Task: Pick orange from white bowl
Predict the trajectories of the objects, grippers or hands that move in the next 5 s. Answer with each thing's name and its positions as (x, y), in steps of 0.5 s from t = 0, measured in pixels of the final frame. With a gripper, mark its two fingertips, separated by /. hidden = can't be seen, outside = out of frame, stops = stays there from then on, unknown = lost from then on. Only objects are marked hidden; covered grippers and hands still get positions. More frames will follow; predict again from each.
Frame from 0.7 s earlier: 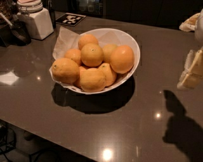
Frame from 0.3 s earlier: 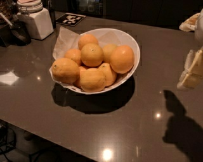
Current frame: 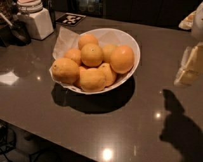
white gripper with beige fingers: (179, 84)/(180, 26) (159, 71)/(169, 21) (151, 67)/(165, 21) (147, 72)/(163, 26) (141, 84)/(157, 36) (135, 81)/(147, 35) (126, 77)/(136, 33) (123, 72)/(130, 32) (121, 70)/(128, 34) (119, 70)/(126, 36) (118, 72)/(124, 40)

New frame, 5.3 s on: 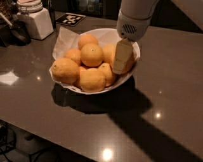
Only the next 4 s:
large orange: (122, 59) (122, 59) (122, 59) (122, 59) (122, 59) (122, 57) (121, 55) (131, 50) (143, 47)
white gripper with beige fingers: (116, 73)/(123, 43) (117, 72)/(123, 46) (118, 71)/(123, 49) (118, 71)/(123, 49) (118, 71)/(123, 49) (117, 69)/(123, 47) (116, 66)/(122, 45) (125, 62)/(133, 40) (136, 60)/(146, 36)

